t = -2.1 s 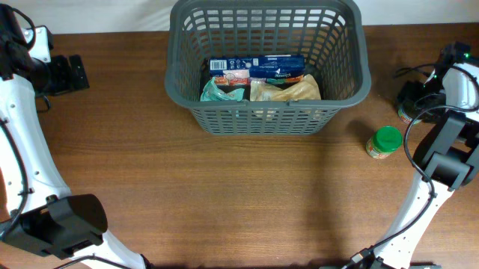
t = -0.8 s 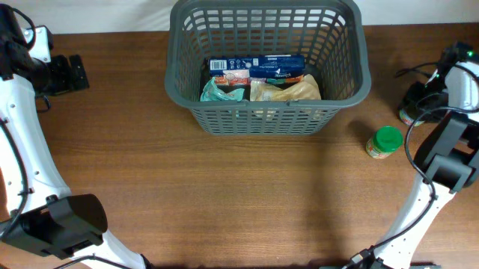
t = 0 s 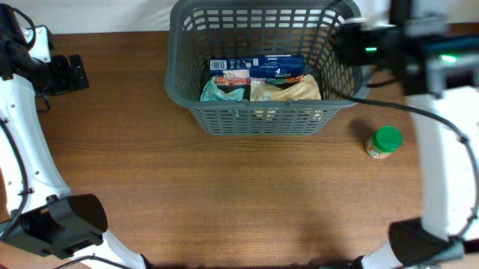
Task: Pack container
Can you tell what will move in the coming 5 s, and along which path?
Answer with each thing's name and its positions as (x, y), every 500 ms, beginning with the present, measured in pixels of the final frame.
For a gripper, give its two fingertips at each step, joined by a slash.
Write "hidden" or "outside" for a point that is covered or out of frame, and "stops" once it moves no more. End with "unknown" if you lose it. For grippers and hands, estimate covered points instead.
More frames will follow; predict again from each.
jar with green lid: (384, 143) (384, 143) hidden (384, 143) (384, 143) (384, 143) (385, 143) (385, 144) (393, 135) (405, 82) (328, 35)
robot's right gripper: (332, 39)/(361, 36) (289, 74)/(310, 68) (293, 67)/(329, 58) (456, 38)/outside (387, 123)/(418, 140) (379, 129)/(406, 145) (371, 136)/(397, 153) (375, 139)/(394, 151) (377, 141)/(393, 152) (427, 57)/(448, 67) (294, 40)/(316, 32)

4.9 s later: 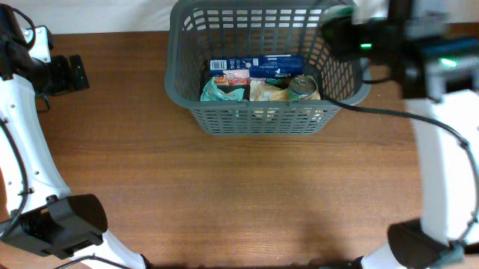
jar with green lid: (338, 24) (286, 79) (272, 88) stops
robot's left gripper: (43, 89)/(85, 78) (43, 89)/(85, 78) (43, 89)/(85, 78) (43, 89)/(85, 78) (43, 89)/(85, 78) (43, 89)/(85, 78) (43, 89)/(86, 78) (43, 89)/(86, 78) (43, 89)/(86, 78) (44, 91)/(86, 80) (99, 185)/(143, 181)
robot's right gripper: (324, 28)/(348, 22) (268, 85)/(287, 78) (330, 13)/(377, 4) outside (453, 140)/outside (445, 93)/outside (357, 164)/(397, 166) (349, 170)/(387, 173) stops

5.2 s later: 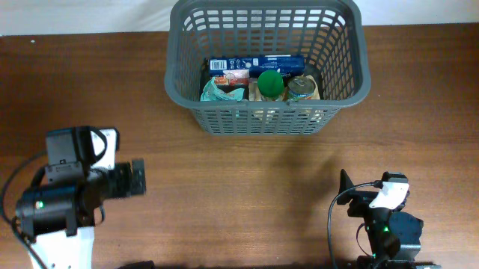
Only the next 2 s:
robot's left gripper: (96, 174)/(140, 170) (91, 131)/(143, 132) (123, 169)/(164, 170) stops

